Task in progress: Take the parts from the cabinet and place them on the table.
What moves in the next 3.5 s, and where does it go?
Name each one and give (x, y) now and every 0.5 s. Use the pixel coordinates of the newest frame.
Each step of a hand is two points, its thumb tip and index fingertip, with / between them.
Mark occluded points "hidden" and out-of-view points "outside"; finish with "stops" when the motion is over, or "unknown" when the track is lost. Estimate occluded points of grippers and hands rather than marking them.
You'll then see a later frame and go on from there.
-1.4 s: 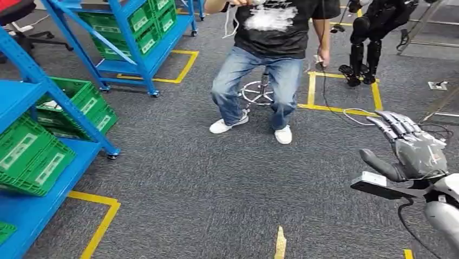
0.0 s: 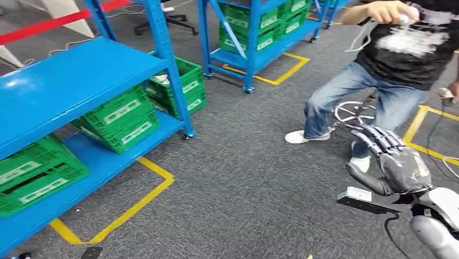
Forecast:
right robot hand: (348, 165)/(351, 131) (349, 167)/(352, 133) (354, 168)/(360, 134) (357, 170)/(364, 137) (361, 173)/(367, 140) (362, 176)/(368, 143) (362, 180)/(368, 148) (362, 183)/(368, 152)
human hand on the left: (410, 7)/(415, 17) (450, 11)/(456, 22) outside outside outside outside outside outside

